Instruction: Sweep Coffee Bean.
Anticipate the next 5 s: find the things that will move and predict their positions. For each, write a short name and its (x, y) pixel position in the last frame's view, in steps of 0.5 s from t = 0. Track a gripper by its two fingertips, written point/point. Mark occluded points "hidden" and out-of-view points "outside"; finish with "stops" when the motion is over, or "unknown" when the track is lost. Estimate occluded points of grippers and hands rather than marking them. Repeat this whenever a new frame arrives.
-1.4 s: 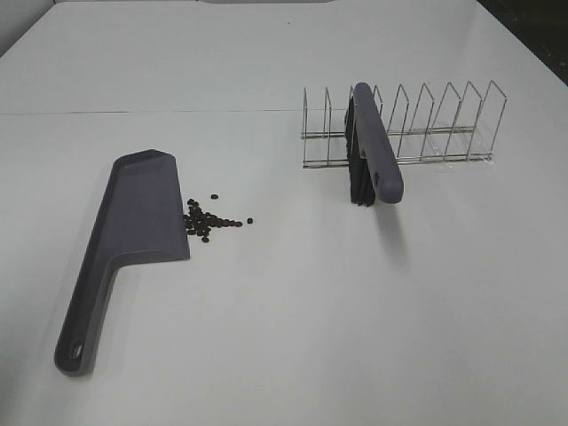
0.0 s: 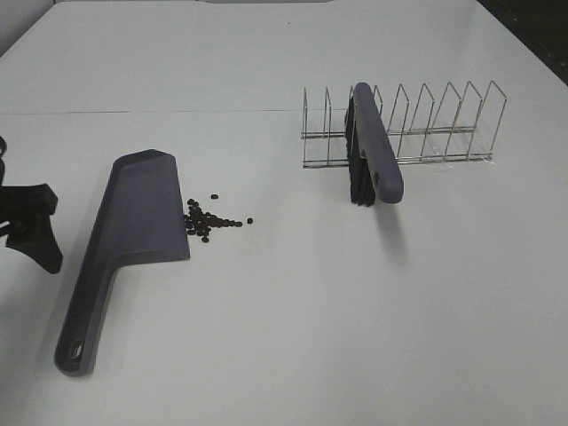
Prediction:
dark grey dustpan: (126, 241) (126, 241) (126, 241) (120, 238) (114, 233) (114, 232) (90, 197) (80, 185) (77, 192) (78, 206) (79, 216)
left gripper: (0, 293)/(57, 272) (27, 293)/(104, 271) (39, 308)/(117, 288) (54, 300)/(111, 287) (70, 288)/(103, 284) (70, 287)/(104, 283) (29, 252)/(64, 253) (13, 242)/(48, 244) (7, 248)/(42, 252) (5, 262)/(38, 266) (4, 271)/(36, 275)

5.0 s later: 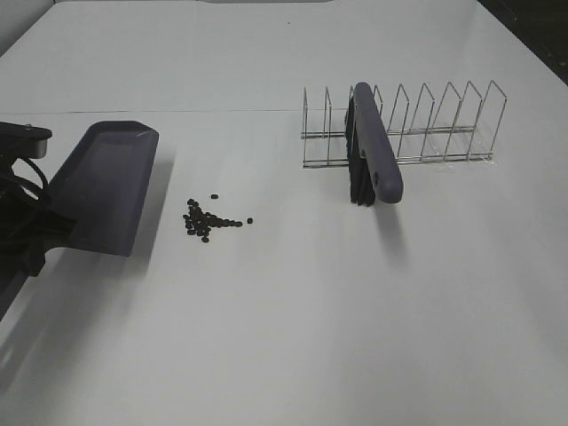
dark grey dustpan: (79, 216) (79, 216) (78, 217) (78, 217) (78, 217) (79, 216) (79, 216) (77, 217) (73, 217) (69, 221) (70, 224)
grey hand brush with black bristles: (373, 149) (373, 149) (373, 149) (373, 149) (373, 149) (373, 149) (379, 149) (390, 136) (404, 91) (436, 27) (457, 140)
left gripper: (4, 271)/(36, 275) (4, 271)/(36, 276) (4, 272)/(35, 277) (4, 272)/(35, 277) (4, 272)/(35, 277) (4, 271)/(36, 276) (4, 271)/(36, 275) (2, 271)/(33, 276) (0, 270)/(26, 275) (0, 273)/(19, 279) (0, 274)/(19, 280)
right gripper: outside outside (365, 68)/(435, 75) (350, 89)/(413, 92) (351, 116)/(410, 118) (351, 134)/(407, 135) (360, 145)/(398, 142) (370, 139)/(400, 134) (382, 94)/(416, 88) (402, 24)/(446, 17) (429, 144)/(471, 135)

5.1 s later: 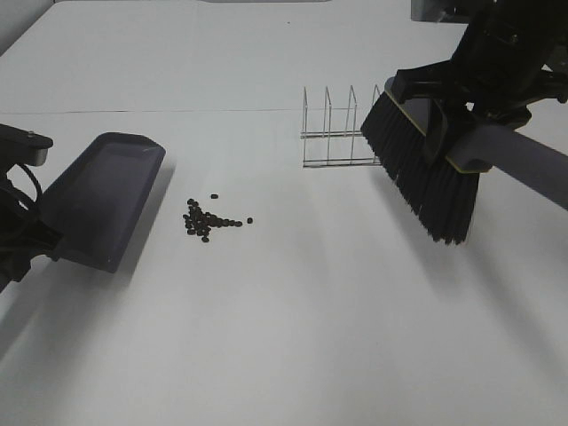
dark grey dustpan: (70, 225) (87, 231) (105, 238) (117, 245) (119, 246) (118, 235) (116, 221) (114, 207) (121, 198) (125, 195) (126, 194)
grey hand brush with black bristles: (460, 157) (394, 182) (329, 205) (273, 235) (207, 234) (209, 179) (237, 108) (266, 36) (386, 82) (455, 177) (460, 206)
left gripper: (0, 274)/(19, 280) (12, 273)/(35, 282) (27, 275)/(54, 287) (41, 284)/(68, 297) (43, 286)/(70, 299) (44, 278)/(71, 290) (45, 267)/(73, 277) (46, 256)/(75, 264) (59, 252)/(91, 258) (67, 251)/(99, 256) (68, 251)/(100, 256)
right gripper: (432, 162)/(475, 153) (368, 185)/(402, 175) (303, 206)/(331, 195) (243, 232)/(273, 221) (178, 231)/(210, 225) (181, 171)/(215, 168) (208, 93)/(245, 91) (236, 16)/(275, 15) (345, 72)/(393, 64) (419, 175)/(463, 163) (428, 202)/(468, 191)

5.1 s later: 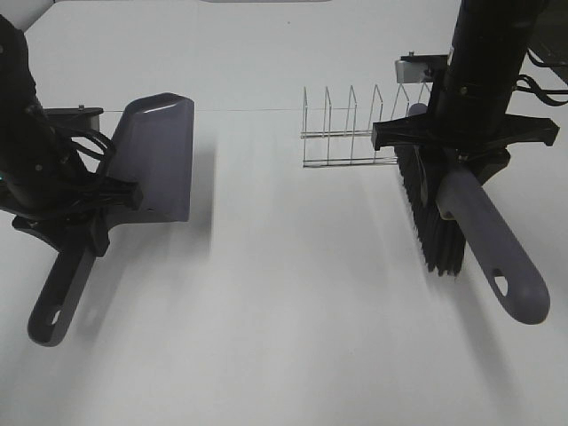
dark grey dustpan: (126, 194) (123, 199) (121, 204) stops
grey hand brush with black bristles: (459, 209) (436, 196) (415, 191) (414, 196) (412, 201) (407, 200) (394, 185) (389, 174) (382, 165) (371, 159) (360, 154)
left gripper: (68, 251)/(100, 256) (66, 255)/(98, 259) (62, 259)/(95, 264) stops
right gripper: (428, 204)/(467, 193) (409, 194)/(444, 185) (391, 190)/(422, 184) (389, 196)/(421, 189) (387, 201)/(420, 194) (383, 200)/(415, 192) (373, 185)/(402, 178) (371, 171)/(400, 165) (365, 159)/(396, 154) (355, 150)/(390, 146) (345, 142)/(383, 139)

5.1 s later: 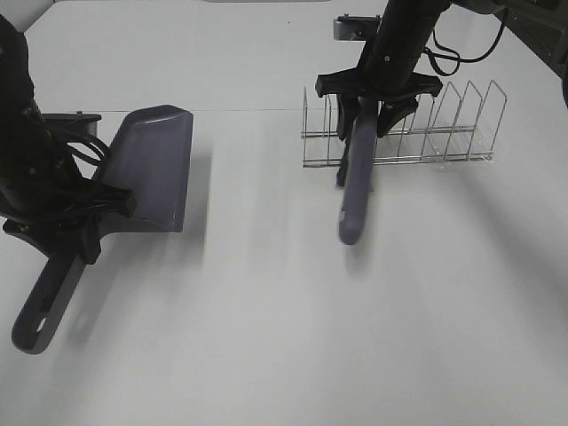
dark grey dustpan: (118, 203) (118, 203) (116, 206) (114, 210) (112, 214) (112, 214) (112, 214) (111, 214) (110, 213) (122, 211) (135, 209)
grey hand brush with black bristles: (357, 153) (357, 180) (379, 181) (379, 172) (378, 163) (375, 157) (377, 167) stops
left gripper: (58, 258)/(91, 263) (58, 258)/(91, 263) (56, 260)/(89, 265) (53, 263)/(86, 269) (50, 266)/(83, 272) (50, 266)/(83, 272) (50, 266)/(83, 272) (50, 266)/(83, 272) (50, 266)/(84, 272) (63, 262)/(97, 267) (79, 257)/(111, 262)
right gripper: (343, 139)/(382, 137) (342, 138)/(386, 134) (351, 128)/(379, 123) (350, 115)/(379, 109) (349, 101)/(378, 96) (351, 91)/(380, 88) (343, 91)/(390, 89) (345, 68)/(396, 65) (363, 70)/(417, 65) (390, 104)/(450, 98) (419, 141)/(484, 136)

